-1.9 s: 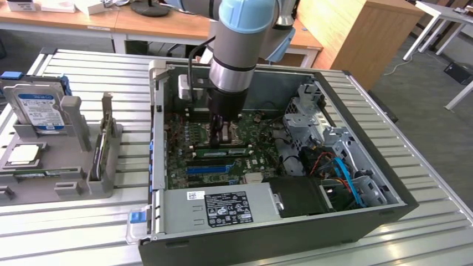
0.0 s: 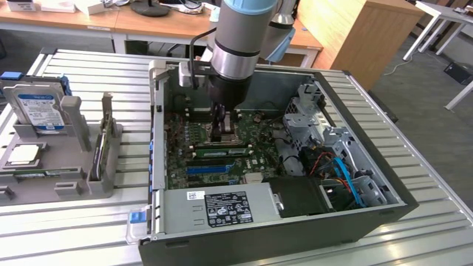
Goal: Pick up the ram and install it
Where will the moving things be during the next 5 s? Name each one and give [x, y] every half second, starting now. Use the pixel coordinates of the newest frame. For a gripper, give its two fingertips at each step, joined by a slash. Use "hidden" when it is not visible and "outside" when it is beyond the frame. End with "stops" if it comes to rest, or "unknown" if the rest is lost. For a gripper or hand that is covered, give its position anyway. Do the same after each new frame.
black robot gripper: [216, 141]/[216, 139] [221, 141]/[221, 139] [226, 141]/[226, 139] [229, 141]/[229, 139] [231, 141]/[231, 139] stops

